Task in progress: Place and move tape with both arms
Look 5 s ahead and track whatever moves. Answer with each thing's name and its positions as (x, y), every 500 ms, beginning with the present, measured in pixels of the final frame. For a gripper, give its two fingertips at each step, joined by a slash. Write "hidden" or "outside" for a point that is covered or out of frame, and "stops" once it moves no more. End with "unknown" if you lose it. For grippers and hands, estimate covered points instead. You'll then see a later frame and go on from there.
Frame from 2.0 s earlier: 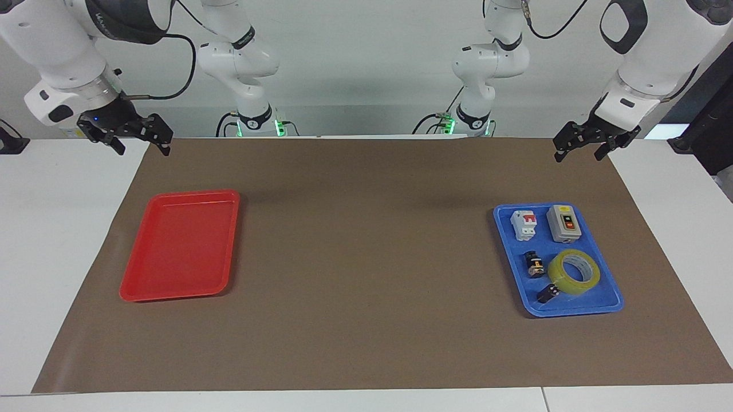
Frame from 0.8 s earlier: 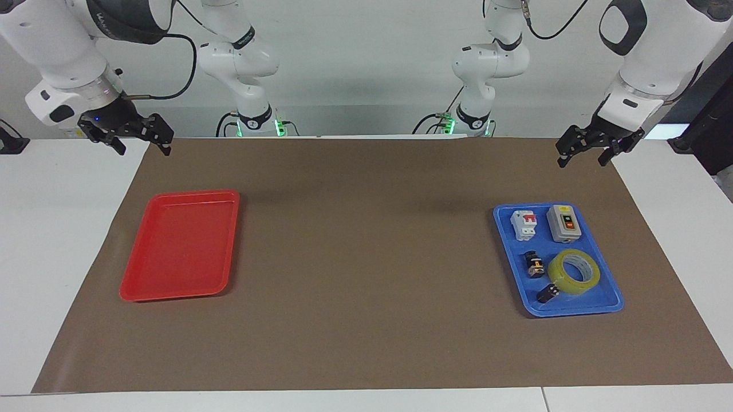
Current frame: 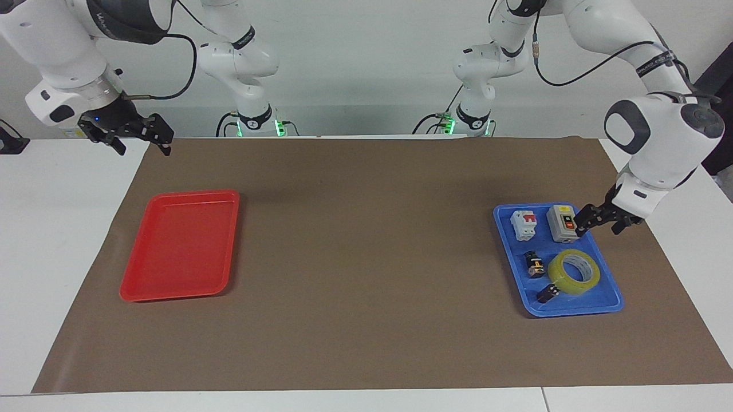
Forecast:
yellow tape roll: (574, 271) (574, 271) (574, 271) (574, 271) (574, 264) (579, 243) (503, 241) (418, 234) (371, 232) (355, 233) (353, 233)
robot's left gripper: (581, 235)/(615, 232) (580, 257)/(609, 251) (577, 265)/(601, 255) (571, 266)/(592, 257) (574, 264)/(580, 262) (590, 243)/(596, 241) (516, 241)/(523, 239) (425, 234)/(432, 232) (380, 233)/(387, 232) (366, 235)/(373, 234) (361, 235)/(379, 232)

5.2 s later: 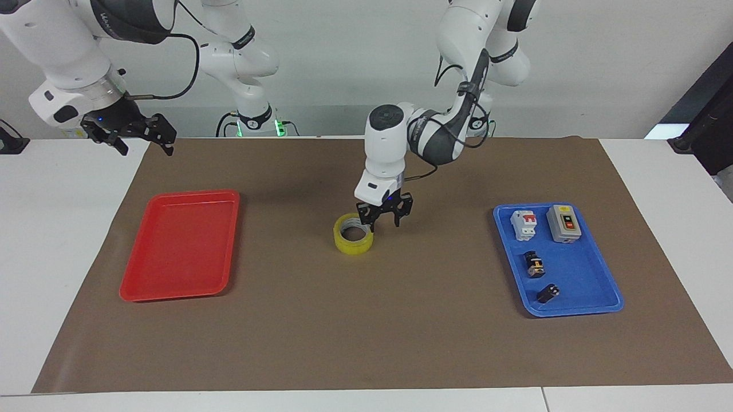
yellow tape roll: (353, 233) (353, 233) (353, 233) (353, 233) (353, 233) (350, 230) (294, 224) (206, 227) (182, 233) stops
robot's left gripper: (373, 231)/(395, 226) (464, 213)/(496, 205) (539, 189)/(572, 183) (577, 167)/(613, 163) (569, 170)/(605, 166) (570, 169)/(606, 165) (565, 171)/(602, 167) stops
robot's right gripper: (127, 152)/(169, 152) (176, 166)/(219, 162) (303, 223)/(339, 220) (323, 237)/(354, 234) (320, 235)/(346, 233) (332, 233)/(339, 232) (283, 229)/(291, 228) (168, 229)/(177, 228) (165, 239)/(173, 237) (162, 238)/(171, 236) (135, 222)/(173, 213)

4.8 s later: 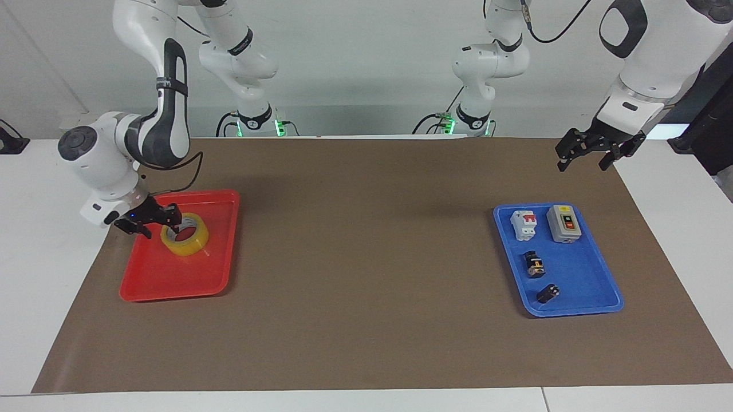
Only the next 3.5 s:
robot's right gripper: (151, 236)/(175, 232) (111, 191)/(154, 183) (126, 151)/(170, 145) (119, 154)/(164, 149) (147, 154)/(192, 151) (123, 151)/(167, 151) (129, 152)/(172, 150) (129, 152)/(172, 150)

